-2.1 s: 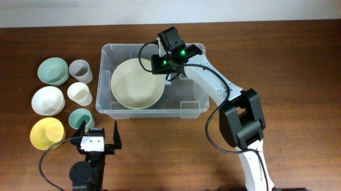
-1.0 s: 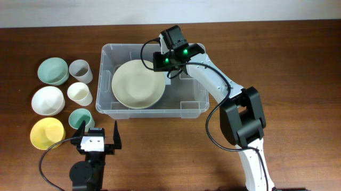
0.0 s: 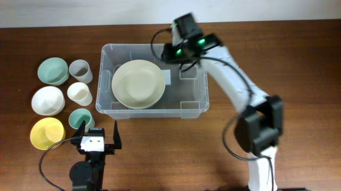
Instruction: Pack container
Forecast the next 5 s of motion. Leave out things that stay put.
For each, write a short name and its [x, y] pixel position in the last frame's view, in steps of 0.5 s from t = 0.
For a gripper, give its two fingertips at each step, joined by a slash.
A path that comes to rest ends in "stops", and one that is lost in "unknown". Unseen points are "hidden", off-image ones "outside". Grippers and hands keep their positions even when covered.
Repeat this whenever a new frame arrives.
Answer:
robot's left gripper: [84, 122]/[114, 122] [84, 122]/[114, 122] [84, 122]/[114, 122] [84, 122]/[114, 122] [84, 122]/[114, 122] [84, 122]/[114, 122] [83, 118]/[114, 118] [48, 86]/[89, 83] [27, 61]/[62, 51] [17, 79]/[44, 63] [18, 113]/[37, 93]
robot's right gripper: [164, 53]/[175, 53] [252, 31]/[281, 43] [285, 66]/[310, 83] [288, 79]/[314, 94] stops

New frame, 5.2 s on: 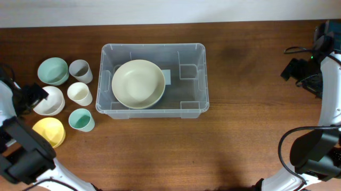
white bowl: [48, 101] [48, 101] [48, 101] [47, 102] [38, 107] [26, 105] [16, 73] [75, 66] [134, 58] [182, 55] [182, 67]
robot's left gripper: [24, 118]/[43, 99] [29, 120]/[48, 101] [29, 118]/[47, 100] [35, 120]/[50, 105] [28, 123]/[32, 119] [17, 123]/[17, 123] [0, 69]/[0, 69] [138, 29]/[138, 29] [178, 43]/[178, 43] [168, 52]/[168, 52] [169, 65]/[169, 65]

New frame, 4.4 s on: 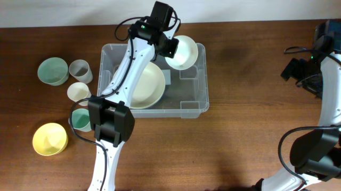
white bowl: [182, 53] [182, 65] [181, 70] stops
mint green bowl: [53, 71] [53, 71] [53, 71] [53, 71] [53, 71] [53, 71] [53, 71] [54, 71] [54, 72] [47, 77] [40, 82]
robot's left gripper: [169, 49]/[169, 49] [169, 63]/[169, 63] [169, 65]/[171, 65] [166, 60]/[177, 64] [114, 22]/[141, 25] [25, 65]/[49, 48] [37, 88]/[56, 72] [40, 93]/[58, 75] [40, 92]/[57, 74] [49, 93]/[57, 84] [37, 94]/[37, 94]

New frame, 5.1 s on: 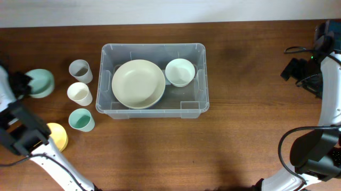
mint green bowl: [38, 83] [10, 32] [149, 20] [161, 39] [173, 57] [180, 70] stops
robot's left gripper: [25, 95]/[25, 95] outside [141, 25]/[141, 25] [172, 51]/[172, 51] [168, 62]/[168, 62] [167, 64]/[170, 65] [164, 57]/[174, 58] [85, 34]/[113, 29] [21, 53]/[46, 35] [20, 120]/[42, 95] [34, 156]/[47, 129]

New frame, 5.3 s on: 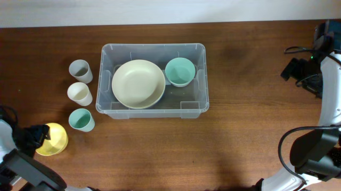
yellow bowl: [50, 139] [50, 139] [73, 118] [110, 82] [148, 47] [168, 42] [176, 59] [181, 69] stops
robot's left gripper: [39, 167]/[48, 140] [49, 167]/[55, 141] [49, 149]/[49, 149] [8, 112]/[8, 112] [103, 26]/[103, 26] [166, 57]/[166, 57] [168, 66]/[168, 66] [165, 67]/[171, 66] [151, 40]/[161, 39] [54, 44]/[81, 33] [41, 73]/[65, 60]

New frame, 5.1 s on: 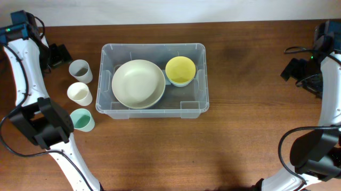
grey cup: [81, 71] [81, 71] [78, 70] [75, 70] [82, 42] [147, 45] [182, 73] [180, 81] [178, 90] [177, 93] [177, 93]
robot's left gripper: [44, 73]/[68, 61] [45, 68]/[70, 61] [57, 77]/[80, 70] [69, 72]/[69, 72] [43, 27]/[43, 27] [152, 45]/[152, 45] [173, 72]/[173, 72] [171, 80]/[171, 80] [169, 82]/[170, 83] [165, 72]/[178, 79] [88, 39]/[117, 36]

